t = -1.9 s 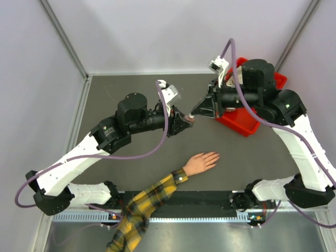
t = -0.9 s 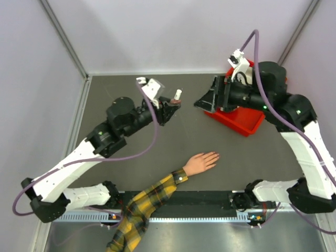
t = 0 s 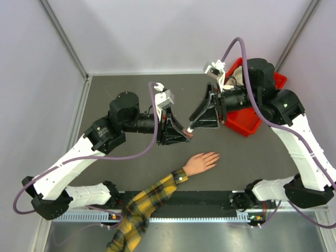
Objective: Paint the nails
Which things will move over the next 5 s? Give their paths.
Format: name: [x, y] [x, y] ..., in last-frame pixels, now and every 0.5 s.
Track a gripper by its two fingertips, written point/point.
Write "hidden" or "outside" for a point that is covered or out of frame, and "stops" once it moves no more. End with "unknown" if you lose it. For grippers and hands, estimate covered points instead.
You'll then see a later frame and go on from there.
nail polish bottle with white cap: [189, 132] [188, 128] [182, 104] [172, 98] [177, 113] [185, 128] [184, 127] [186, 106] [172, 96] [173, 111] [186, 128]
robot's left gripper: [190, 135]/[190, 139] [189, 135]/[190, 139] [178, 102]/[182, 105] [171, 97]/[175, 100] [180, 121]/[181, 125] [186, 133]/[186, 137] [187, 134]/[187, 138] [181, 101]/[184, 105] [172, 92]/[177, 94] [180, 120]/[182, 124] [187, 132]/[188, 136]
robot's right gripper: [190, 126]/[189, 120] [189, 125]/[189, 124] [179, 96]/[181, 96] [175, 99]/[189, 102] [188, 124]/[192, 110] [188, 128]/[187, 120] [185, 125]/[185, 122] [183, 94]/[183, 94] [186, 94]/[199, 95] [190, 120]/[193, 107] [188, 125]/[187, 120]

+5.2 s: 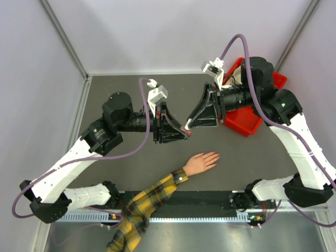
nail polish bottle with white cap: [187, 129] [182, 114] [188, 90] [181, 100] [185, 118] [187, 124] [187, 124] [187, 119] [184, 96] [170, 98] [181, 121]
robot's left gripper: [188, 132]/[189, 136] [182, 113]/[185, 117] [185, 89]/[189, 92] [178, 106]/[182, 109] [187, 124]/[188, 127] [188, 127]/[189, 131] [188, 127]/[189, 131] [187, 123]/[189, 126] [184, 95]/[189, 98] [167, 102]/[170, 105] [184, 126]/[185, 129]
robot's right gripper: [187, 125]/[187, 121] [182, 106]/[183, 105] [189, 83]/[191, 84] [194, 92]/[205, 89] [188, 114]/[189, 111] [188, 116]/[188, 112] [188, 119]/[188, 116] [186, 113]/[186, 113] [188, 88]/[188, 89] [189, 96]/[201, 90] [181, 117]/[181, 111]

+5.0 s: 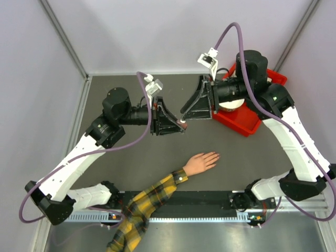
nail polish bottle with white cap: [182, 123] [181, 123] [181, 117] [181, 101] [177, 103] [185, 123] [186, 120] [186, 118] [185, 116] [185, 121] [185, 126]
robot's left gripper: [184, 126]/[184, 129] [184, 128]/[184, 131] [183, 124]/[183, 127] [183, 99]/[187, 102] [175, 105]/[179, 108] [188, 128]/[189, 132] [191, 134]/[191, 138] [189, 123]/[190, 127] [189, 100]/[193, 103] [188, 120]/[190, 125] [186, 129]/[186, 133]
robot's right gripper: [181, 118]/[181, 112] [182, 120]/[183, 113] [181, 118]/[181, 117] [185, 96]/[185, 96] [182, 102]/[196, 98] [185, 120]/[185, 112] [187, 128]/[186, 122] [186, 118]/[186, 118] [191, 95]/[192, 95] [189, 107]/[198, 104] [187, 123]/[187, 120]

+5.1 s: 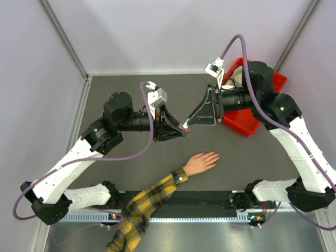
nail polish bottle with white cap: [185, 127] [186, 124] [187, 112] [187, 104] [186, 114] [187, 123] [186, 124] [190, 123] [220, 131] [263, 151] [267, 151]
robot's left gripper: [185, 129]/[186, 133] [187, 127]/[188, 131] [183, 110]/[185, 114] [184, 100]/[187, 104] [187, 122]/[187, 126] [188, 127]/[188, 131] [188, 128]/[188, 131] [186, 119]/[188, 128] [151, 93]/[168, 102] [151, 96]/[168, 103] [146, 101]/[163, 108]
robot's right gripper: [187, 123]/[187, 119] [187, 122]/[188, 118] [184, 104]/[184, 104] [184, 100]/[194, 99] [189, 124]/[191, 118] [188, 123]/[188, 118] [186, 121]/[186, 118] [188, 115]/[188, 115] [238, 129]/[239, 129] [272, 148]/[273, 149] [273, 144]/[273, 145]

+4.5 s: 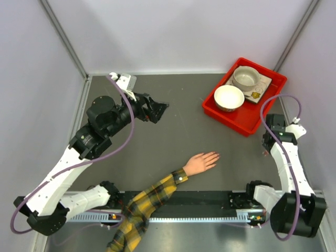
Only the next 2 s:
robot's left gripper: [151, 96]/[168, 103] [146, 101]/[163, 108] [143, 98]/[161, 106] [144, 98]/[162, 106] [136, 85]/[156, 91]
robot's right gripper: [272, 148]/[273, 149] [273, 144]/[273, 145] [271, 146]/[273, 148] [266, 137]/[279, 149] [267, 105]/[286, 118]

